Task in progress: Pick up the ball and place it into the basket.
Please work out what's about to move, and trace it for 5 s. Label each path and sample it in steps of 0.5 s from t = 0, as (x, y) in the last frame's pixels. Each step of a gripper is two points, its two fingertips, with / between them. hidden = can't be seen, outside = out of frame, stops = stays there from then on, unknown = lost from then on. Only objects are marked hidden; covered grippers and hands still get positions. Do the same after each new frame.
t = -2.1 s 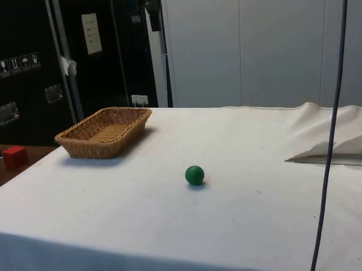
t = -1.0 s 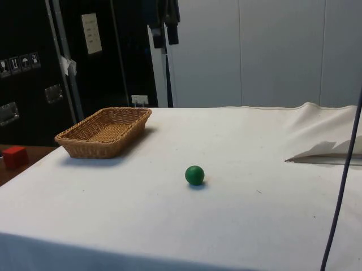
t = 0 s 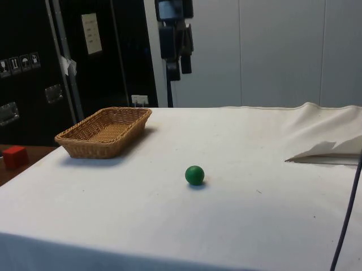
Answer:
green ball: (195, 175) (195, 175) (195, 175) (195, 175) (195, 175) (195, 175) (195, 175) (195, 175) (195, 172) (190, 158) (183, 140)
black robot gripper: (174, 79)/(187, 72) (180, 99)/(192, 90) (186, 118)/(196, 106) (191, 137)/(200, 123) (192, 151)/(201, 135) (193, 165)/(202, 148) (193, 175)/(202, 159) (193, 181)/(202, 165) (193, 181)/(200, 170) (188, 167)/(194, 158) (180, 148)/(186, 141)

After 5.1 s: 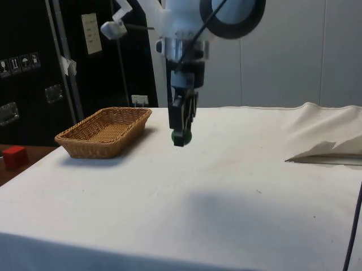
green ball: (182, 136) (163, 115) (144, 95) (129, 87) (117, 88) (105, 90) (101, 95) (102, 104) (103, 115) (105, 128) (107, 134)
black robot gripper: (179, 145)/(185, 137) (159, 123)/(167, 117) (140, 102)/(148, 97) (124, 94)/(134, 89) (112, 95)/(122, 91) (100, 97)/(110, 92) (96, 102)/(106, 97) (97, 110)/(106, 105) (99, 121)/(108, 116) (101, 134)/(109, 129) (100, 138)/(111, 128)

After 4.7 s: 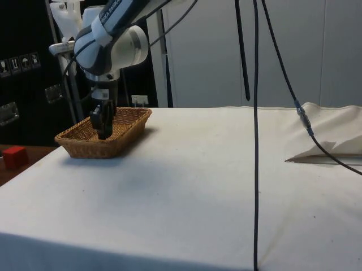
black robot gripper: (102, 138)/(109, 133) (99, 138)/(111, 124) (94, 126)/(107, 115) (92, 113)/(105, 103) (96, 99)/(107, 89) (104, 82)/(113, 74) (111, 69)/(121, 62) (118, 59)/(129, 53) (127, 52)/(139, 46) (132, 49)/(144, 42) (138, 46)/(149, 38)

